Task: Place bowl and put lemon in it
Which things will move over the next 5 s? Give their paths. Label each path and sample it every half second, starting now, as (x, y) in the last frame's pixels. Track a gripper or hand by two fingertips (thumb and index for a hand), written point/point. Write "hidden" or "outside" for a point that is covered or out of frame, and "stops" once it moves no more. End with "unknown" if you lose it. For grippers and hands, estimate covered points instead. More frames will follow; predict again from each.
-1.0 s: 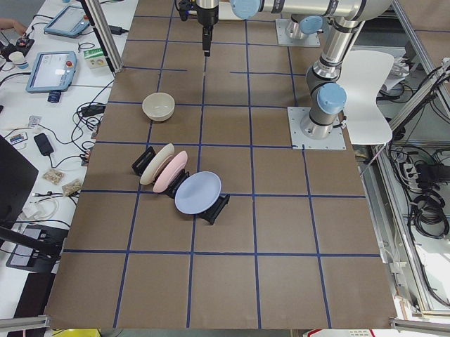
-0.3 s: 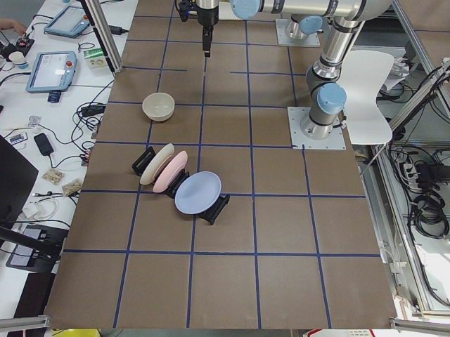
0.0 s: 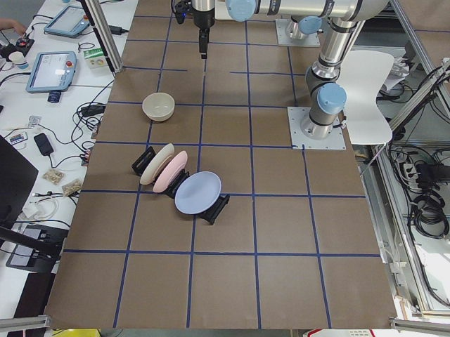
cream bowl: (158, 107) (158, 107) (158, 106) (162, 98) (165, 91) (176, 79) (195, 64) (197, 64) stops
yellow lemon: hidden hidden (199, 2) (199, 2) (199, 2) (199, 2) hidden hidden hidden (196, 34) (198, 55)
left black gripper (nearer arm): (204, 59)/(204, 54) (178, 87)/(175, 82) (154, 112)/(149, 107) (157, 107)/(154, 103) (160, 101)/(158, 98) (171, 91)/(170, 89) (192, 74)/(190, 72) (192, 69)/(189, 65) (192, 64)/(188, 59) (193, 60)/(189, 54) (198, 63)/(196, 57)
right black gripper (farther arm): outside outside outside outside outside outside outside outside outside (196, 37)/(196, 33) (198, 58)/(198, 54)

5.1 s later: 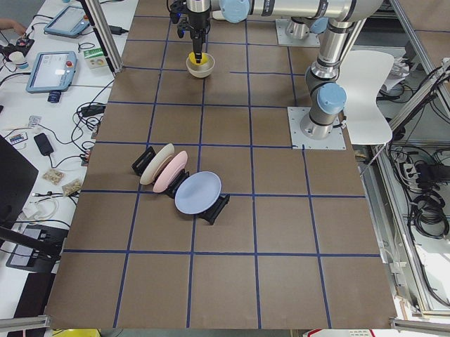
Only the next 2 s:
yellow lemon: (198, 58) (200, 65) stops
right black gripper (farther arm): (198, 61)/(198, 57) (200, 50)/(200, 46) outside outside outside
human hand: (18, 34)/(26, 34) (18, 35)/(26, 34) (17, 38)/(24, 36) (14, 40)/(20, 39) (12, 43)/(17, 42)

